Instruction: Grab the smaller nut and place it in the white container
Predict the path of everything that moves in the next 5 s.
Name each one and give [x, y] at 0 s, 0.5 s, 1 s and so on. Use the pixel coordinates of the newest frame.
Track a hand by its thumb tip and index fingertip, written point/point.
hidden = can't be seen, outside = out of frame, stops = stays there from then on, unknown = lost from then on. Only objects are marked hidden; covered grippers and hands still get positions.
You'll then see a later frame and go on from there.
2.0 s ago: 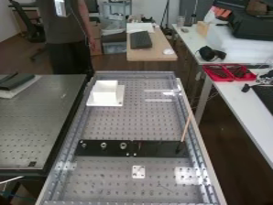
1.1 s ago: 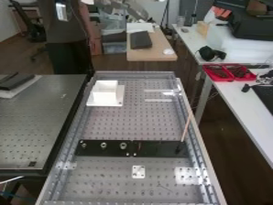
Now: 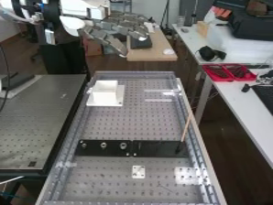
five-fingered robot hand: [125, 55]/[145, 38] [99, 85]/[119, 70] [83, 114]/[103, 100] [78, 141]/[98, 130] [80, 157]/[98, 145] [83, 162]/[100, 150] [85, 166]/[102, 155] [86, 170]/[103, 158] [86, 173]/[102, 162] [86, 174]/[102, 163] [86, 175]/[103, 164]
human hand, black glove on the left: outside outside [49, 20]/[56, 16] [48, 31]/[53, 28] [48, 38]/[53, 35] [50, 42]/[55, 39] [51, 45]/[57, 42] [52, 46]/[58, 43] [52, 47]/[58, 44] stops
human hand, bare on the right: outside outside [74, 42]/[77, 46] [70, 47]/[75, 51] [68, 46]/[73, 51] [67, 46]/[71, 50] stops

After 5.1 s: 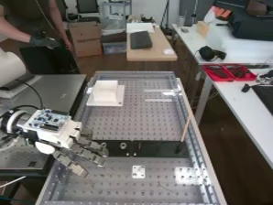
five-fingered robot hand: [87, 176]/[103, 165] [88, 176]/[105, 165] [89, 176]/[105, 165] [89, 175]/[106, 165] [90, 174]/[106, 164] [96, 162]/[110, 151] [107, 133]/[117, 123] [118, 104]/[125, 95] [123, 92]/[129, 82] [126, 90]/[131, 80] [140, 86]/[151, 73]
human hand, black glove on the left: [53, 48]/[60, 45] [54, 48]/[60, 45] [54, 48]/[60, 45] [54, 48]/[61, 46] [54, 48]/[61, 45] [57, 45]/[63, 41] [62, 37]/[68, 33] [68, 29]/[73, 25] [71, 25]/[76, 21] [72, 25]/[77, 21] outside
human hand, bare on the right: [67, 46]/[70, 51] [67, 47]/[71, 51] [67, 47]/[71, 51] [67, 47]/[71, 52] [67, 47]/[72, 53] [68, 48]/[72, 53] [69, 49]/[73, 54] [70, 49]/[74, 54] [73, 49]/[76, 53] [77, 48]/[81, 51] [120, 41]/[129, 40]

